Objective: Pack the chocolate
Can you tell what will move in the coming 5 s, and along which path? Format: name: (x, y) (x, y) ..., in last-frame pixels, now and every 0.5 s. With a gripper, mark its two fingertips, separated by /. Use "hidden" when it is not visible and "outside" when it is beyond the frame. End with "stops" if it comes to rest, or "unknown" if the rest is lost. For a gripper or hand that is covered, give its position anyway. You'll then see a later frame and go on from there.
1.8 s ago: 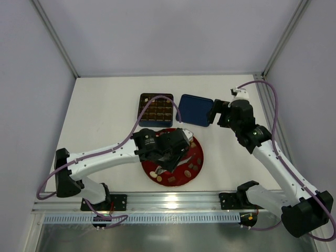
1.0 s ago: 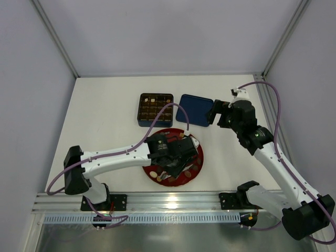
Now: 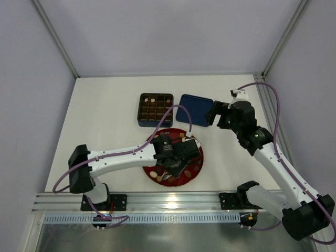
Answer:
metal tongs: (178, 169) (167, 137) (148, 110) (142, 106) (142, 105) (141, 104) (142, 116) (145, 136) (146, 152) (146, 157) (145, 159)
robot's left gripper: (173, 171)/(176, 174) (162, 142)/(166, 144) (145, 115)/(149, 116) (138, 113)/(142, 113) (137, 113)/(142, 113) (136, 111)/(142, 112) (139, 113)/(145, 114) (141, 144)/(148, 146) (139, 158)/(146, 161) (139, 163)/(146, 166) (139, 165)/(145, 168)
robot's right gripper: (206, 115)/(224, 117) (205, 115)/(223, 117) (203, 116)/(220, 118) (201, 116)/(218, 118) (201, 116)/(217, 118) (201, 116)/(217, 118) (200, 116)/(217, 118) (200, 116)/(216, 118) (199, 116)/(216, 118) stops

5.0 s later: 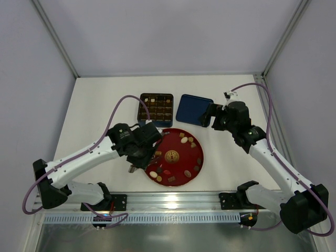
metal tongs: (145, 159) (145, 161) (145, 162) (145, 164) (145, 163) (145, 163) (145, 161) (146, 156) (148, 144) (150, 119) (150, 105)
robot's left gripper: (139, 165)/(145, 168) (138, 166)/(144, 169) (138, 166)/(144, 170) (138, 167)/(144, 171) (138, 168)/(144, 171) (138, 168)/(144, 171) (139, 167)/(143, 170) (141, 163)/(145, 165) (143, 152)/(148, 154) (143, 123)/(148, 125) (144, 111)/(149, 112)

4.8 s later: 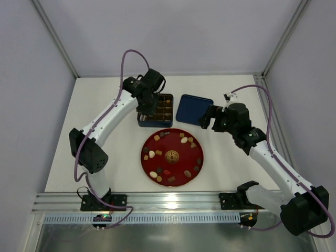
metal tongs: (151, 107) (150, 103) (150, 103) (150, 104) (150, 104) (150, 104) (150, 104) (129, 96) (114, 95) (113, 104) (113, 107)
robot's left gripper: (146, 114)/(150, 115) (144, 110)/(148, 111) (144, 110)/(148, 111) (144, 110)/(148, 111) (144, 110)/(149, 111) (144, 110)/(149, 111) (144, 110)/(150, 111) (131, 103)/(138, 103) (111, 102)/(118, 100) (109, 110)/(119, 107) (110, 118)/(121, 115)

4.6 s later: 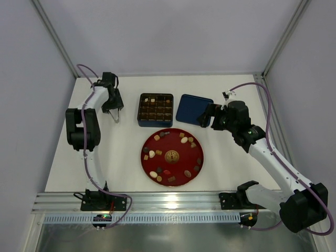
blue tin lid: (195, 110) (195, 110) (195, 110) (195, 110) (195, 110) (195, 110) (195, 110) (196, 111) (199, 112) (204, 111) (203, 111)
robot's left gripper: (109, 113)/(120, 110) (110, 119)/(121, 115) (109, 119)/(122, 115) (106, 110)/(120, 105) (118, 105)/(133, 100) (144, 110)/(159, 108) (166, 110)/(180, 109) (180, 104)/(192, 103) (182, 104)/(194, 103) (182, 106)/(194, 105) (184, 110)/(196, 108)
robot's right gripper: (198, 119)/(214, 120) (197, 120)/(213, 122) (197, 120)/(213, 122) (197, 120)/(213, 121) (206, 108)/(218, 112) (209, 110)/(214, 112) (211, 113)/(213, 113) (213, 112)/(213, 112) (218, 114)/(218, 114) (221, 112)/(221, 112) (221, 113)/(221, 113)

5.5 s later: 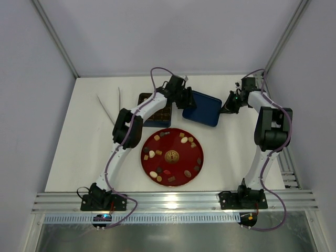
blue tin lid: (202, 108) (200, 108) (195, 103) (192, 102) (190, 101) (187, 102) (185, 102) (177, 94) (169, 84) (156, 92) (157, 96)
robot's left gripper: (191, 109)/(197, 108) (195, 105)/(196, 105) (185, 97)/(186, 97) (179, 95)/(179, 95) (177, 98)/(178, 97) (172, 101)/(177, 97) (161, 88)/(171, 77) (136, 73)/(146, 62) (123, 94)/(131, 89) (127, 107)/(129, 106) (136, 115)/(136, 115)
robot's right gripper: (219, 112)/(219, 112) (216, 110)/(217, 111) (192, 103)/(207, 100) (178, 118)/(189, 106) (182, 111)/(188, 103) (181, 107)/(182, 106) (182, 104)/(182, 103) (177, 99)/(178, 98) (171, 80)/(172, 80) (159, 89)/(159, 90) (159, 94)/(160, 95)

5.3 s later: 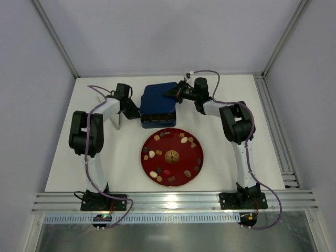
blue tin lid: (159, 98) (160, 100) (162, 103) (164, 105) (165, 106) (166, 105) (167, 105) (169, 106) stops
blue chocolate box with compartments: (158, 111) (159, 111) (159, 111) (159, 111) (159, 111) (161, 111) (162, 111) (163, 111) (163, 111) stops
robot's right gripper: (162, 95)/(162, 96) (163, 97)/(164, 98) (165, 100)/(165, 100) (166, 101)/(168, 103) (169, 104)/(171, 107) (170, 104)/(174, 107) (171, 104)/(175, 108) (175, 104)/(178, 108) (177, 103)/(180, 107) (178, 104)/(181, 107) (179, 104)/(183, 108)

